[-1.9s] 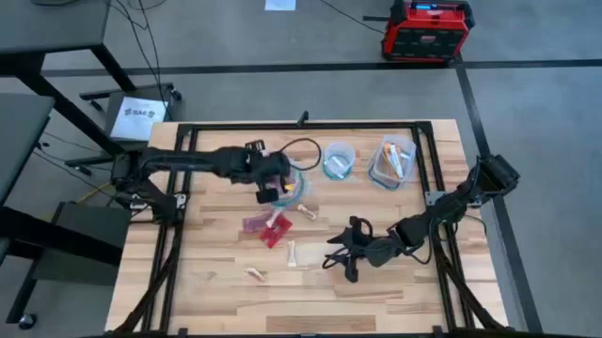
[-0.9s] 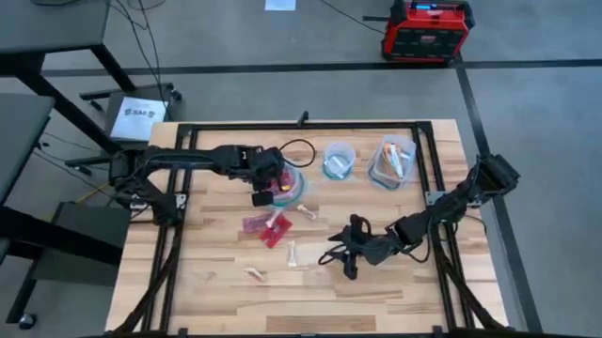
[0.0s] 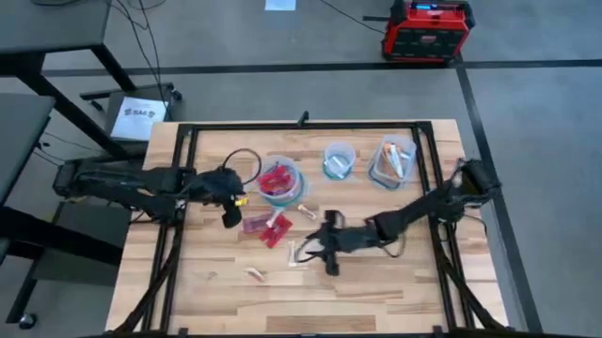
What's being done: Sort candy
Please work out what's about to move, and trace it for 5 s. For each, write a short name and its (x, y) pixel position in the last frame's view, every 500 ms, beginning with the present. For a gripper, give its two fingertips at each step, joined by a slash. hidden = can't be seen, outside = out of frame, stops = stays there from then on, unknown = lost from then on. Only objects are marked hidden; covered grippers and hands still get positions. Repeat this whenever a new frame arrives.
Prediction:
red candy packet: (276, 231) (276, 231) (274, 229) (275, 204) (273, 185) (274, 180) stops
pink candy packet: (258, 223) (258, 223) (258, 223) (258, 223) (258, 223) (258, 223) (257, 222) (254, 221) (256, 208) (266, 176) (272, 175)
left gripper: (239, 207)/(237, 194) (245, 224)/(244, 209) (247, 224)/(246, 211) (247, 224)/(246, 211) (247, 224)/(246, 211) (250, 227)/(249, 212) (259, 228)/(259, 217) (251, 224)/(251, 218) (250, 210)/(250, 207) (260, 180)/(260, 177) (266, 179)/(266, 175)
right gripper: (306, 253)/(306, 238) (275, 239)/(274, 224) (271, 234)/(271, 228) (280, 210)/(280, 205) (283, 186)/(281, 180) (302, 206)/(300, 193) (318, 242)/(317, 226) (323, 253)/(326, 235) (326, 260)/(331, 241) stops

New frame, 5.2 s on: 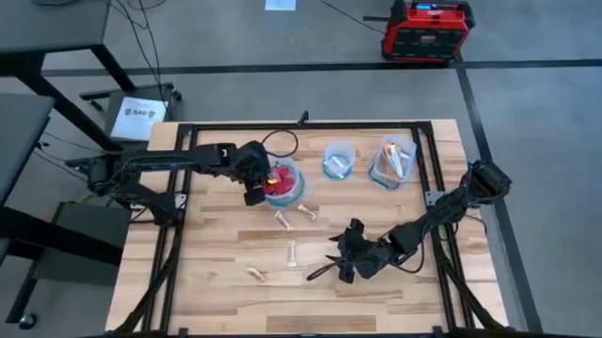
round clear plastic container: (278, 179) (279, 180) (279, 180) (279, 180) (279, 180) (278, 179) (281, 176) (287, 170) (321, 188) (351, 213) (354, 215)
red candy packet: (277, 181) (279, 182) (279, 182) (279, 182) (277, 183) (276, 183) (279, 179) (285, 172) (318, 189) (347, 214) (350, 217)
pink candy packet: (274, 175) (279, 175) (281, 175) (279, 175) (279, 175) (278, 176) (281, 171) (287, 166) (321, 183) (351, 208) (356, 210)
left gripper: (268, 178)/(268, 175) (275, 181)/(274, 175) (276, 182)/(275, 174) (270, 185)/(269, 172) (254, 198)/(253, 187) (247, 204)/(246, 193) stops
right gripper: (325, 256)/(328, 239) (325, 256)/(328, 239) (325, 256)/(327, 239) (323, 253)/(325, 236) (307, 219)/(308, 201) (295, 199)/(294, 185) (293, 193)/(291, 183) (293, 189)/(292, 183) (323, 205)/(324, 199) (347, 230)/(348, 224) (345, 235)/(347, 225)

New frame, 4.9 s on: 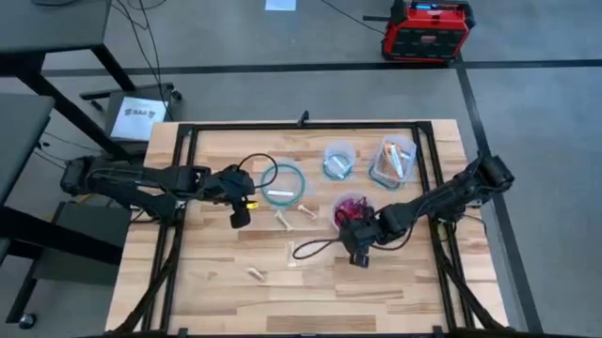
left gripper: (248, 204)/(247, 192) (256, 212)/(258, 198) (265, 221)/(269, 204) (270, 224)/(274, 204) (275, 225)/(277, 202) (273, 219)/(274, 195) (270, 212)/(270, 190) (273, 214)/(275, 191) (278, 217)/(281, 194) stops
right gripper: (344, 234)/(346, 224) (348, 240)/(351, 228) (352, 247)/(356, 232) (354, 251)/(357, 234) (355, 256)/(358, 236) (345, 250)/(352, 233) (349, 247)/(356, 229) (345, 243)/(352, 226) (340, 240)/(347, 225) stops

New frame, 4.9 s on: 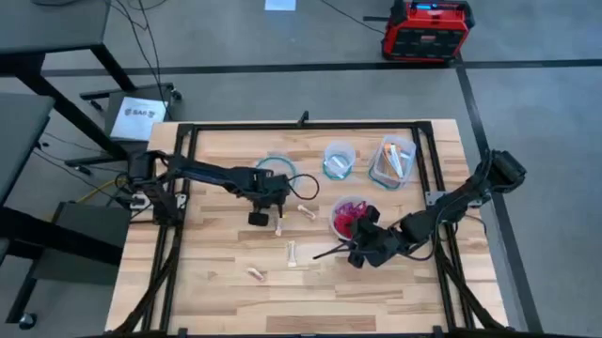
round clear lid with teal rim: (275, 177) (275, 177) (278, 175) (281, 174) (279, 187) (274, 210) (268, 232) (278, 232) (293, 226) (307, 220) (346, 215)
left gripper: (280, 216)/(280, 193) (281, 209)/(280, 188) (286, 208)/(285, 189) (291, 209)/(289, 191) (282, 219)/(280, 204) (265, 235)/(265, 225) (248, 252)/(250, 247) (247, 243)/(250, 237) (249, 227)/(252, 220) (252, 212)/(255, 202) (257, 202)/(257, 191)
right gripper: (340, 240)/(347, 225) (340, 240)/(347, 225) (340, 240)/(347, 225) (340, 240)/(347, 225) (333, 237)/(339, 221) (321, 232)/(325, 215) (309, 226)/(310, 208) (313, 224)/(315, 209) (322, 221)/(323, 212) (330, 219)/(332, 214) (367, 215)/(368, 212)

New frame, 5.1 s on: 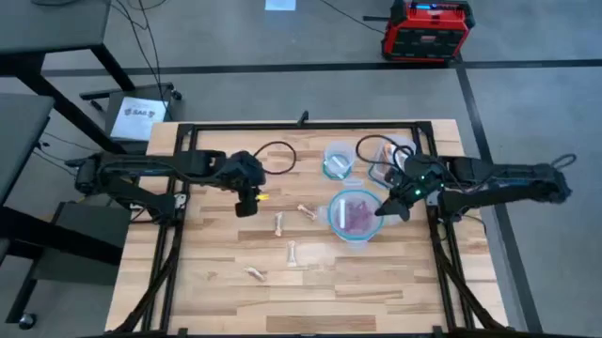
left gripper: (258, 200)/(257, 189) (266, 209)/(265, 193) (267, 209)/(265, 193) (267, 209)/(265, 193) (267, 209)/(265, 193) (284, 212)/(283, 199) (313, 217)/(314, 207) (342, 223)/(344, 216) stops

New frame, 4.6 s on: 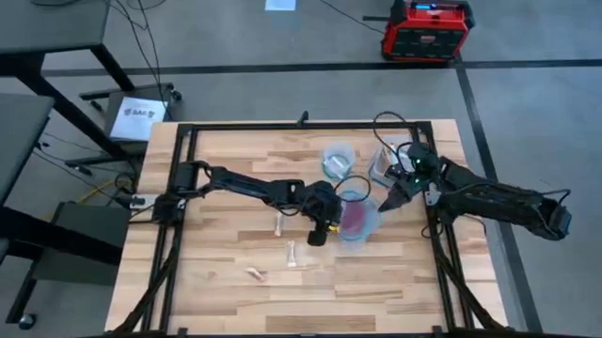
round clear plastic container: (354, 220) (354, 222) (354, 223) (353, 224) (353, 224) (354, 226) (354, 227) (352, 227) (351, 230) (351, 234) (352, 238)
round clear lid with teal rim: (352, 217) (349, 222) (347, 225) (348, 226) (351, 225) (353, 227) (354, 227) (352, 228) (352, 231) (352, 236) (353, 240)
red candy packet: (351, 222) (351, 224) (351, 225) (351, 226) (351, 226) (352, 227) (352, 228) (350, 229) (349, 232) (350, 236) (350, 240)
pink candy packet: (356, 215) (357, 218) (357, 220) (357, 220) (357, 220) (357, 222) (356, 223) (354, 223) (354, 226) (354, 230) (355, 235)
left gripper: (337, 226)/(340, 218) (340, 226)/(343, 218) (342, 225)/(345, 218) (343, 227)/(345, 218) (341, 224)/(344, 216) (332, 219)/(335, 211) (319, 216)/(322, 206) (304, 212)/(307, 202) (301, 214)/(304, 205) (306, 221)/(309, 212) (311, 228)/(314, 219)
right gripper: (378, 211)/(379, 208) (377, 213)/(378, 210) (375, 214)/(376, 211) (373, 214)/(373, 211) (379, 220)/(375, 213) (382, 219)/(378, 214) (370, 221)/(369, 214) (347, 225)/(351, 213) (339, 231)/(345, 217) (341, 240)/(345, 225) (343, 248)/(346, 232)

